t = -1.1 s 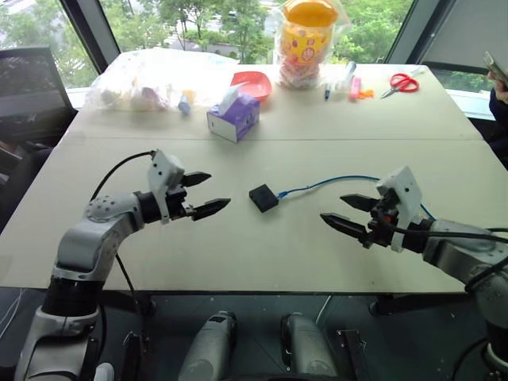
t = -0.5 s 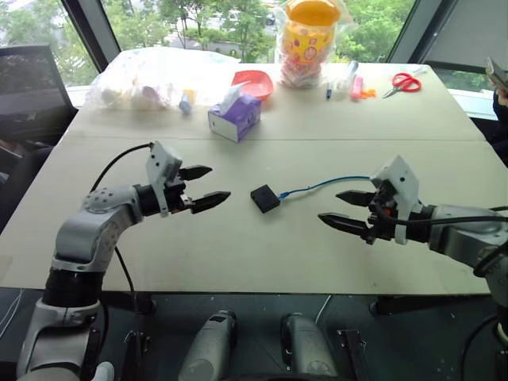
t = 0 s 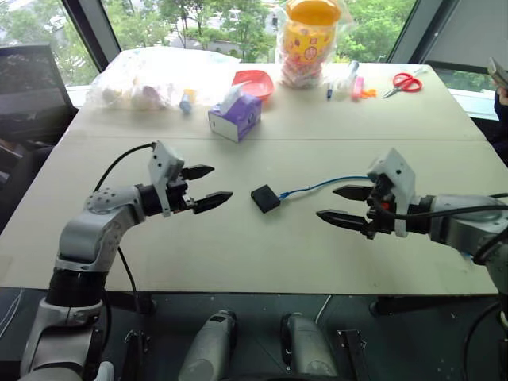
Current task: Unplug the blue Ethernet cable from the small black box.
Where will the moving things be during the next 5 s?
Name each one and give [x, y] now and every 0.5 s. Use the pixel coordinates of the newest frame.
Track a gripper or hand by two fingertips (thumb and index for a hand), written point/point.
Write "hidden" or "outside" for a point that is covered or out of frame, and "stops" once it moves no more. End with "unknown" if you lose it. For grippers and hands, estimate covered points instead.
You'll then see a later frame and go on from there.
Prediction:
small black box: [264, 198] [260, 198] [259, 197] [258, 189] [260, 172] [255, 175] [251, 177] [250, 178] [253, 180] [253, 185] [252, 190]
blue Ethernet cable: [381, 181] [377, 180] [375, 180] [373, 183] [376, 186] [376, 188] [376, 191] [378, 194] [381, 197] stops
smartphone: [498, 73] [493, 72] [491, 73] [486, 76] [487, 81] [489, 80] [492, 79] [494, 80] [490, 82] stops
left gripper: [215, 168]/[233, 193] [218, 171]/[235, 196] [214, 174]/[233, 199] [213, 173]/[233, 198] [234, 164]/[251, 183] [241, 165]/[252, 183] [247, 167]/[254, 183] [253, 167]/[257, 182] [256, 169]/[259, 183] [255, 175]/[259, 189] [254, 180]/[257, 193]
right gripper: [332, 191]/[316, 213] [305, 183]/[299, 208] [281, 184]/[279, 204] [274, 189]/[272, 196] [277, 173]/[278, 179] [276, 169]/[273, 185] [275, 164]/[268, 191] [275, 174]/[264, 198] [276, 182]/[266, 199] [275, 188]/[268, 201] [272, 192]/[266, 202]
human hand: [506, 76]/[494, 82] [499, 73]/[482, 78] [496, 72]/[479, 78] [490, 73]/[472, 80] [489, 75]/[467, 86] [492, 77]/[472, 85] [496, 78]/[478, 85] [499, 80]/[483, 85] [495, 80]/[480, 87] stops

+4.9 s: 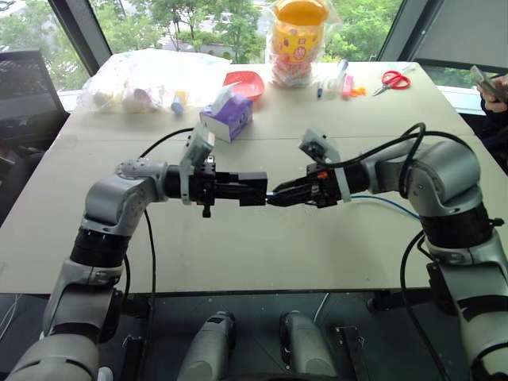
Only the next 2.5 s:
small black box: [252, 189] [251, 194] [239, 195] [240, 194] [245, 186] [249, 179]
blue Ethernet cable: [383, 200] [381, 202] [390, 194] [402, 188] [403, 191] [405, 194]
left gripper: [255, 179]/[258, 192] [253, 183]/[256, 197] [243, 185]/[245, 199] [242, 185]/[246, 200] [241, 178]/[252, 195] [240, 171]/[258, 191]
right gripper: [272, 191]/[266, 202] [271, 197]/[265, 205] [288, 188]/[284, 194] [305, 172]/[301, 177] [310, 169]/[303, 173] [315, 165]/[306, 169]

